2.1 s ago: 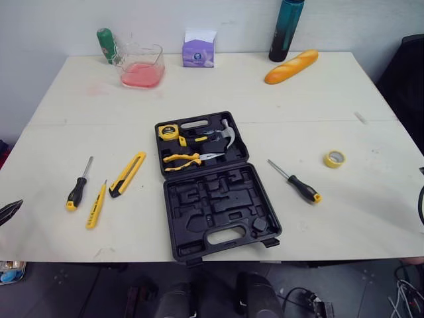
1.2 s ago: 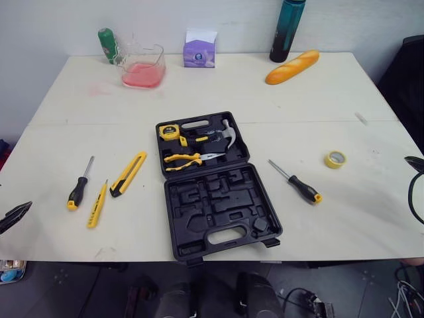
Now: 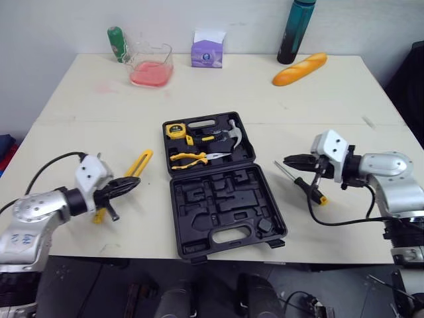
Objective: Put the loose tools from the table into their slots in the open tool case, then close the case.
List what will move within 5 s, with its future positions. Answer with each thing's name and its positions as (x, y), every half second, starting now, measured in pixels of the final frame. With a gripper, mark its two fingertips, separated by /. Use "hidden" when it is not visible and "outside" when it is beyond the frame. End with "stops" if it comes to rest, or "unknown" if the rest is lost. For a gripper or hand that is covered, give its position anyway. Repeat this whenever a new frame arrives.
black plastic tool case: (215, 187) (215, 187) (215, 187) (216, 193) (213, 197) stops
left gripper: (140, 179)/(140, 182) (159, 183)/(159, 186) (168, 182)/(168, 186) (170, 181)/(170, 185) (171, 181)/(171, 185) (155, 177)/(156, 182) (134, 171)/(136, 177) outside outside (0, 185)/(23, 205) (16, 188)/(43, 204)
right gripper: (284, 158)/(283, 162) (269, 161)/(268, 165) (256, 162)/(256, 166) (257, 175)/(257, 179) (258, 180)/(258, 184) (274, 172)/(273, 178) (293, 162)/(291, 169) outside outside (368, 129)/(343, 157) (347, 135)/(328, 166)

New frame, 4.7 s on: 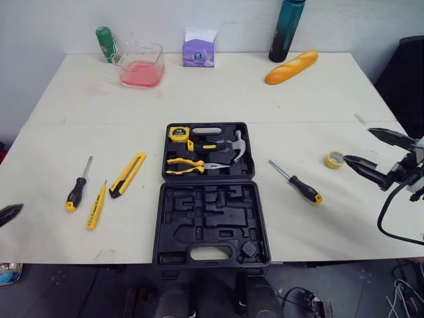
black and yellow flathead screwdriver: (80, 185) (82, 184) (84, 182) (86, 180) (89, 175) (136, 146) (194, 176) (207, 187) (211, 188) (211, 192) (208, 189)
left gripper: (0, 185)/(23, 205) (26, 188)/(51, 202) (53, 190)/(74, 197) (76, 191)/(94, 192) (79, 185)/(92, 188) (123, 153)/(127, 165) (178, 173)/(174, 184) (189, 181)/(186, 189) (195, 182)/(192, 191) (197, 183)/(193, 195) (206, 172)/(202, 195)
right gripper: (368, 129)/(343, 157) (339, 138)/(322, 170) (315, 147)/(303, 185) (293, 155)/(288, 198) (292, 159)/(289, 205) (303, 166)/(298, 208) (305, 170)/(298, 211) (305, 176)/(297, 215) (303, 176)/(293, 217) stops

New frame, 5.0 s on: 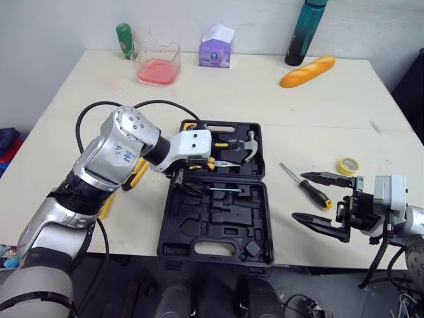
black and yellow flathead screwdriver: (207, 189) (207, 189) (207, 189) (208, 190) (208, 191) (204, 192) (201, 192) stops
left gripper: (207, 171)/(202, 195) (211, 166)/(207, 184) (211, 182)/(210, 186) (211, 185)/(210, 188) (212, 187)/(211, 190) (143, 188)/(154, 196) (74, 190)/(96, 201) (21, 191)/(52, 205) (45, 182)/(73, 199) (126, 162)/(140, 193) (189, 175)/(191, 217)
right gripper: (300, 174)/(291, 215) (301, 172)/(290, 211) (301, 170)/(289, 208) (300, 171)/(287, 208) (299, 174)/(286, 211) (343, 182)/(331, 213) (388, 189)/(375, 215) (423, 194)/(408, 215) (415, 187)/(390, 208) (373, 178)/(347, 199) (329, 189)/(309, 207)

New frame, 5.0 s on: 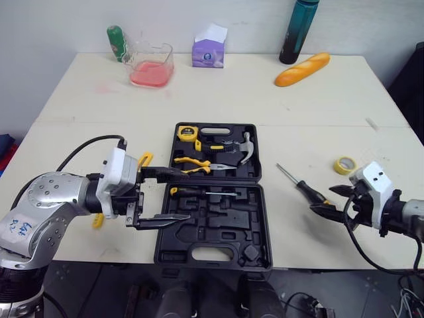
black and yellow Phillips screwdriver: (303, 185) (303, 185) (304, 189) (292, 177) (253, 186) (220, 202) (214, 204) stops
left gripper: (189, 175)/(191, 217) (192, 185)/(189, 228) (198, 187)/(194, 231) (190, 187)/(187, 230) (167, 190)/(171, 229) (139, 191)/(148, 227) (130, 192)/(140, 226) (132, 192)/(142, 226) (131, 191)/(142, 226) (133, 191)/(143, 226) (135, 191)/(145, 226)
right gripper: (329, 189)/(309, 207) (320, 191)/(301, 208) (315, 193)/(306, 202) (305, 179)/(298, 190) (271, 182)/(269, 198) (239, 193)/(240, 208) (230, 196)/(231, 208) (228, 195)/(228, 207) (227, 194)/(227, 209) (221, 196)/(221, 207) (214, 199)/(214, 205)

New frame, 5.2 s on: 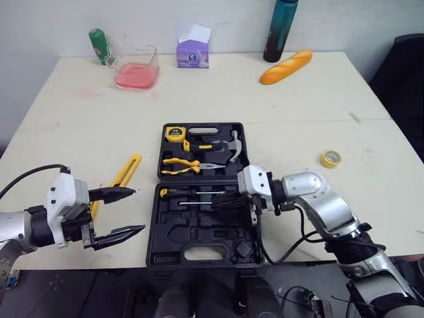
left gripper: (136, 191)/(146, 226) (137, 190)/(147, 225) (137, 189)/(147, 224) (111, 185)/(126, 216) (84, 181)/(103, 207) outside outside outside (62, 210)/(96, 209) (79, 214)/(108, 213) (84, 214)/(103, 214)
right gripper: (211, 199)/(211, 205) (211, 200)/(211, 206) (210, 201)/(210, 207) (250, 176)/(248, 188) (339, 144)/(327, 165) (396, 137)/(373, 163) (352, 139)/(336, 170) (308, 140)/(300, 177) (272, 147)/(270, 188) (256, 159)/(257, 201) (256, 164)/(257, 206)

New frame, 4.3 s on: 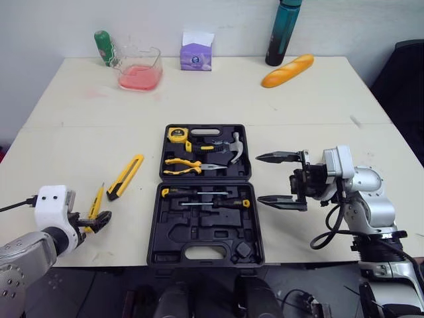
yellow voltage tester pen: (95, 209) (94, 209) (96, 206) (122, 172) (184, 199) (189, 210) (189, 211) (195, 210) stops
left gripper: (78, 214)/(110, 213) (83, 214)/(105, 213) (89, 211)/(101, 212) (118, 170)/(122, 182) (172, 193)/(171, 207) (180, 205)/(178, 215) (181, 205)/(179, 215) (189, 205)/(187, 216) (193, 189)/(190, 216) (192, 188)/(187, 209) (191, 203)/(187, 210)
right gripper: (256, 158)/(257, 199) (256, 162)/(257, 204) (257, 167)/(259, 208) (271, 161)/(271, 202) (275, 172)/(277, 212) (275, 183)/(278, 224) (275, 188)/(278, 229) (276, 187)/(278, 228) (275, 187)/(277, 227) (275, 185)/(276, 225) (274, 184)/(275, 224)

